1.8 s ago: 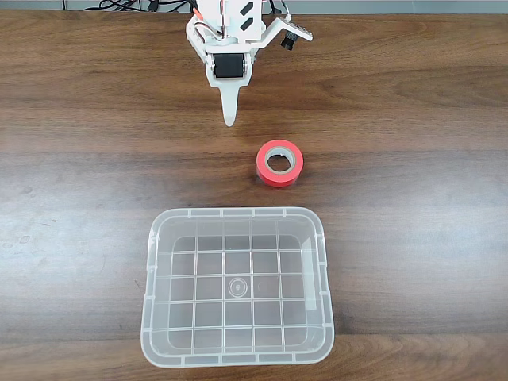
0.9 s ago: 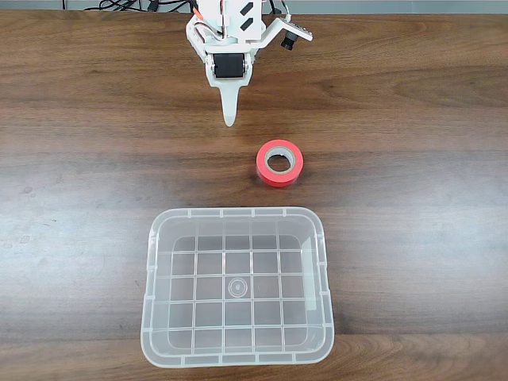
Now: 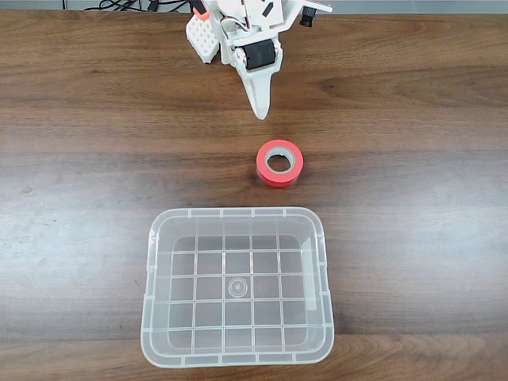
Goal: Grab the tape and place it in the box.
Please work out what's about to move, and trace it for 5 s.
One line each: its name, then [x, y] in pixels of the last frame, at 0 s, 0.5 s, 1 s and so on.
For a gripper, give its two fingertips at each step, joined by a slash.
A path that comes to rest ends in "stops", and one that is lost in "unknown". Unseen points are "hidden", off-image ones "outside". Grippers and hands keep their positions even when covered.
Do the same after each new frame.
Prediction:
red tape roll: [279, 163] [279, 163] [279, 163] [279, 163] [279, 163] [279, 163] [275, 158] [273, 153] [260, 154] [247, 154] [239, 176]
gripper: [262, 121]/[262, 121] [267, 102]/[267, 102] [251, 118]/[251, 118] [266, 142]/[266, 142] [267, 139]/[273, 152] [267, 142]/[275, 157] [265, 143]/[268, 148] [264, 138]/[267, 143] [273, 106]/[276, 110] [249, 99]/[252, 103] [232, 188]/[234, 194]

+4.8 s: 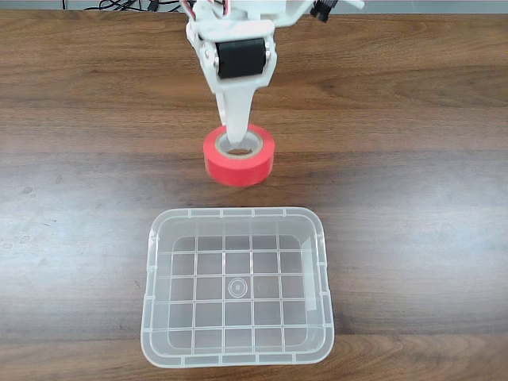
red tape roll: [239, 155] [240, 208] [241, 262] [242, 294] stops
gripper: [231, 137]/[233, 142] [234, 245]/[236, 251] [234, 258]/[239, 275] [234, 257]/[239, 277] [229, 210]/[229, 210] [226, 109]/[226, 109] [227, 114]/[227, 114] [229, 132]/[229, 132] stops

